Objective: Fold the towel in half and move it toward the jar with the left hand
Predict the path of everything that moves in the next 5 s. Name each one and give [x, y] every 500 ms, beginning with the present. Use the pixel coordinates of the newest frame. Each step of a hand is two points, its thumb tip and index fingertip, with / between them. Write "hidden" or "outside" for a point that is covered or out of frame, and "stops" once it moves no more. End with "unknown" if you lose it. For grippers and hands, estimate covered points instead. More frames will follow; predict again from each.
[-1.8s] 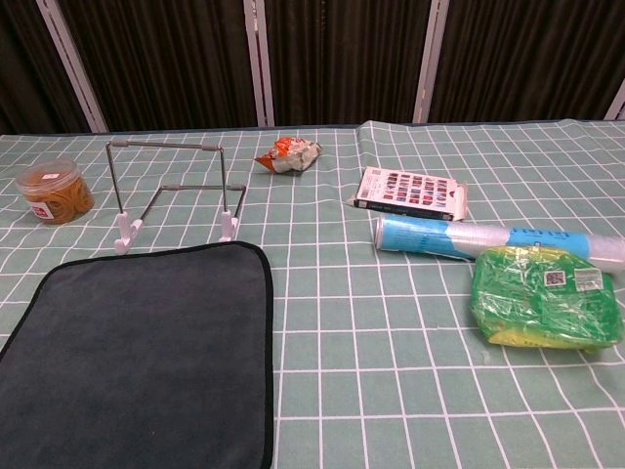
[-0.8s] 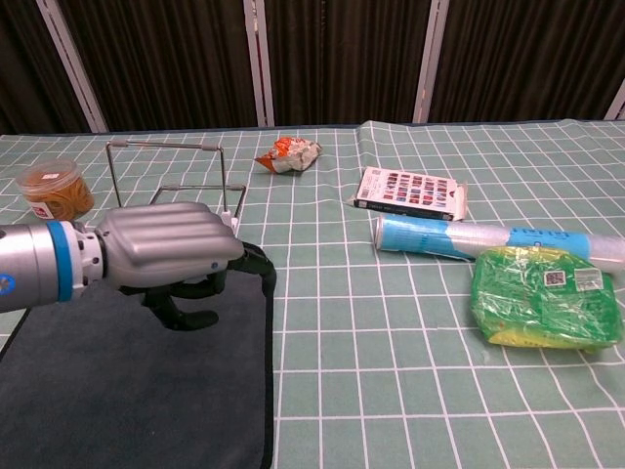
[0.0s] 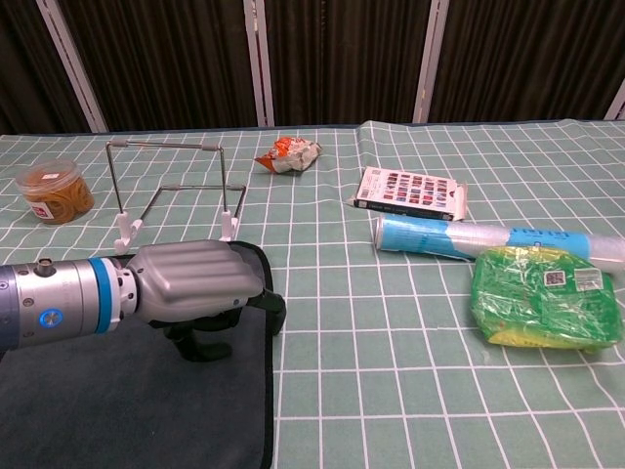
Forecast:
blue and gray towel: [137, 363] [136, 363] [135, 363] [135, 363] [133, 363] [131, 363] [126, 361] [103, 356] [80, 357] [66, 361] [60, 359]
left robot hand: [228, 350]/[275, 331] [231, 347]/[264, 333] [230, 343]/[251, 335] [237, 346]/[257, 338] [238, 348]/[249, 341] [229, 342]/[238, 336] [214, 334]/[224, 328] [136, 334]/[146, 327] [49, 357]/[61, 344] [1, 373]/[9, 355] [0, 359]/[0, 347]

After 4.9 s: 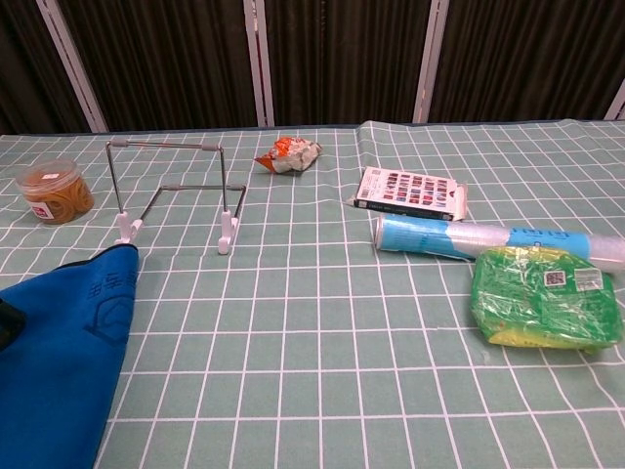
left robot hand: [0, 360]/[0, 347] [0, 359]/[0, 346] [0, 322]/[32, 288] [0, 283]/[37, 245] [19, 273]/[48, 247] [49, 273]/[81, 253] [61, 277]/[90, 262] [64, 277]/[89, 265] [69, 275]/[85, 266] [74, 266]/[87, 256] [77, 259]/[94, 247]

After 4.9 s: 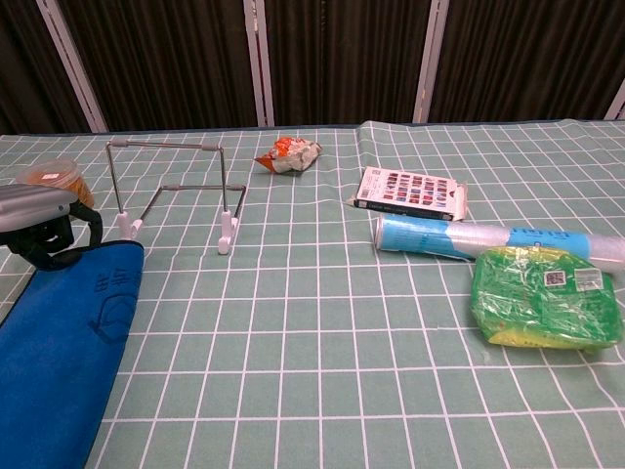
blue and gray towel: [62, 357] [62, 357] [62, 357] [62, 357] [62, 357] [64, 354] [69, 336] [105, 243] [135, 164] [152, 139] [159, 159]
left robot hand: [78, 256]/[94, 246] [72, 271]/[93, 250] [77, 275]/[97, 252] [80, 274]/[97, 254] [78, 277]/[88, 257] [73, 269]/[84, 250] [61, 220]/[74, 201] [63, 120]/[75, 99] [97, 45]/[108, 24] [129, 28]/[137, 7] [160, 62]/[168, 41]

